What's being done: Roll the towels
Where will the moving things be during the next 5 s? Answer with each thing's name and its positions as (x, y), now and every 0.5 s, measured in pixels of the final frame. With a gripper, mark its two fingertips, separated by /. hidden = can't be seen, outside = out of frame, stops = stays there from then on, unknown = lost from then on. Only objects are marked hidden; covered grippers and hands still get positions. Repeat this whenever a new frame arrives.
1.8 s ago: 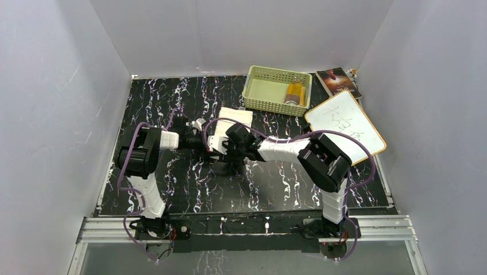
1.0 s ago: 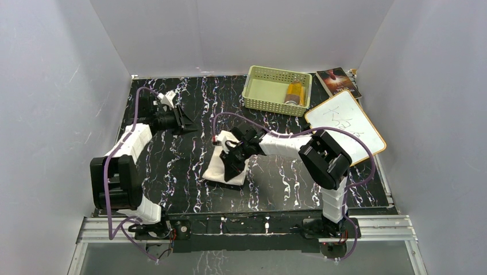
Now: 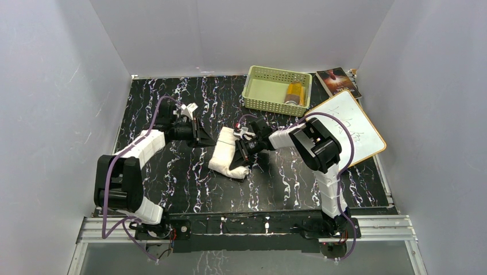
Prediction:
robot's left gripper: (215, 144)/(216, 143) (220, 161)/(221, 160) (223, 159)/(223, 158) (223, 159)/(223, 159) (223, 159)/(223, 159) (223, 159)/(223, 159) (222, 158)/(223, 157) (197, 124)/(201, 121) (205, 137)/(208, 136) (217, 155)/(219, 154) (221, 159)/(222, 159)
robot's right gripper: (229, 169)/(230, 170) (230, 168)/(231, 169) (229, 165)/(233, 167) (231, 148)/(240, 137) (228, 171)/(231, 158) (229, 172)/(231, 161) (231, 165)/(232, 162) (228, 174)/(229, 172) (227, 170)/(229, 170) (230, 166)/(232, 167) (230, 164)/(233, 165)

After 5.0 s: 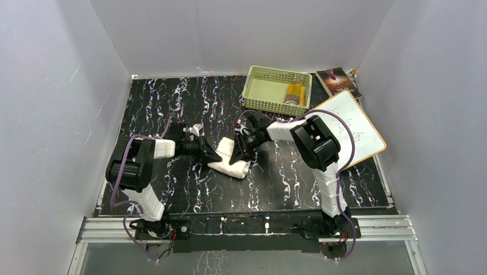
white towel: (231, 160) (232, 157) (231, 160) (229, 161) (226, 162) (226, 160) (228, 158) (227, 158) (227, 157) (228, 156) (235, 144)
robot's left gripper: (221, 159)/(222, 159) (221, 160)/(222, 159) (221, 160)/(222, 159) (221, 156)/(222, 155) (199, 128)/(203, 125) (205, 141)/(209, 138) (218, 150)/(220, 147) (219, 149)/(222, 147) (220, 149)/(222, 147) (220, 148)/(223, 146) (199, 123)/(202, 119)
robot's right gripper: (230, 164)/(233, 165) (231, 147)/(239, 139) (225, 170)/(228, 156) (231, 169)/(233, 160) (225, 170)/(227, 167) (228, 159)/(230, 158) (226, 159)/(228, 159) (223, 147)/(232, 139) (220, 169)/(226, 155) (226, 162)/(230, 154) (234, 147)/(238, 143)

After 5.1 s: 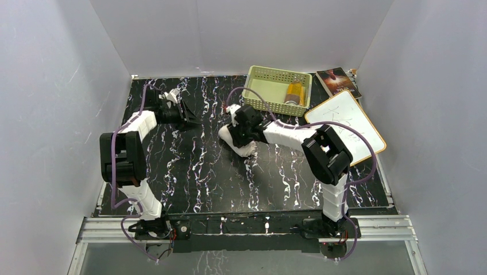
white towel: (237, 141) (248, 128) (248, 128) (247, 124) (252, 115) (266, 99) (280, 86) (291, 91) (300, 78) (305, 72) (296, 82)
robot's left gripper: (199, 126)/(203, 123) (202, 141)/(206, 138) (222, 135)/(226, 132) (244, 136)/(247, 132) (242, 134)/(245, 129) (226, 128)/(230, 123) (222, 139)/(227, 135) (222, 142)/(227, 138) (222, 145)/(227, 140) stops
robot's right gripper: (235, 144)/(239, 141) (247, 128)/(251, 128) (247, 127)/(251, 127) (246, 122)/(249, 122) (252, 110)/(256, 110) (274, 62)/(278, 62) (279, 83)/(283, 83) (289, 83)/(293, 83) (303, 67)/(308, 67) (303, 74)/(308, 74) (293, 83)/(297, 82)

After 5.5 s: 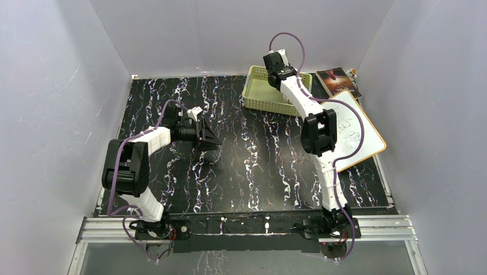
white towel: (288, 91) (285, 91) (284, 91) (283, 91) (282, 91) (282, 91) (279, 91) (272, 98) (260, 114) (251, 129) (249, 130)
green plastic basket: (277, 91) (277, 91) (278, 91) (279, 91) (281, 91) (281, 91) (280, 91) (273, 98) (261, 113) (253, 129) (252, 129)
yellow and brown rolled towel: hidden hidden hidden hidden (301, 93) (301, 93) (300, 93) (293, 101) (280, 115) (270, 125) (270, 126)
robot's left gripper: (218, 148)/(222, 143) (217, 152)/(221, 147) (216, 155)/(221, 150) (216, 156)/(221, 151) (216, 143)/(221, 138) (246, 89)/(250, 87) (266, 90)/(270, 89) (264, 100)/(268, 98) (245, 131)/(251, 130) (239, 137)/(247, 134) (235, 138)/(243, 135)
robot's right gripper: (289, 86)/(293, 85) (285, 86)/(289, 85) (283, 90)/(287, 90) (283, 93)/(287, 94) (274, 91)/(289, 93) (294, 63)/(303, 66) (286, 87)/(293, 89) (282, 85)/(288, 86) (269, 103)/(279, 103) (245, 119)/(254, 117) (247, 131)/(256, 128)

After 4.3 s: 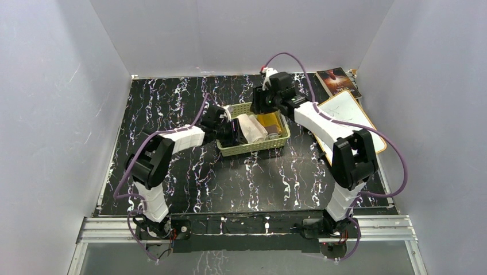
white towel: (251, 128) (250, 130) (247, 130) (247, 127) (248, 124) (249, 120) (252, 118) (255, 116) (258, 118) (261, 138) (263, 158)
green plastic basket: (253, 129) (253, 129) (250, 129) (252, 128) (256, 127) (260, 126) (264, 126) (269, 126) stops
yellow and brown rolled towel: (270, 125) (270, 125) (270, 127) (272, 128) (276, 129) (280, 130) (284, 130) (288, 130) (291, 130) stops
robot's left gripper: (239, 144)/(247, 142) (236, 135)/(244, 133) (234, 140)/(239, 138) (230, 133)/(232, 133) (235, 128)/(237, 127) (246, 124)/(247, 123) (256, 121)/(257, 120) (259, 118)/(260, 118) (257, 113)/(258, 111) (235, 88)/(238, 85) (195, 121)/(201, 118)
robot's right gripper: (251, 109)/(260, 107) (247, 128)/(255, 125) (247, 133)/(254, 130) (248, 133)/(249, 132) (246, 126)/(248, 126) (249, 119)/(251, 119) (258, 118)/(260, 118) (258, 120)/(259, 120) (258, 104)/(259, 104) (265, 86)/(266, 86) (273, 129)/(274, 129)

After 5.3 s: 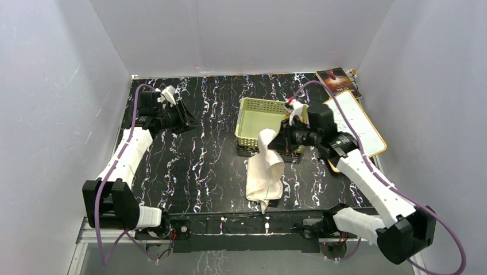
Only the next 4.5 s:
white towel: (265, 172) (241, 175) (220, 171) (213, 174) stops
green plastic basket: (272, 125) (273, 125) (272, 126) (272, 126) (272, 120) (274, 111) (277, 102) (280, 95) stops
yellow and brown rolled towel: (292, 127) (293, 127) (293, 127) (293, 127) (293, 124) (294, 117) (296, 110) (297, 103) stops
robot's left gripper: (194, 126)/(200, 123) (173, 124)/(178, 120) (164, 130)/(171, 124) (151, 132)/(160, 126) (163, 132)/(170, 128) (164, 139)/(171, 134) stops
robot's right gripper: (267, 146)/(268, 145) (219, 152)/(220, 152) (189, 141)/(191, 140) (228, 129)/(236, 126) (262, 143)/(264, 142) (262, 116)/(269, 115) (256, 160)/(267, 156) (257, 175)/(265, 171) (259, 182)/(267, 177) (264, 179)/(265, 178)

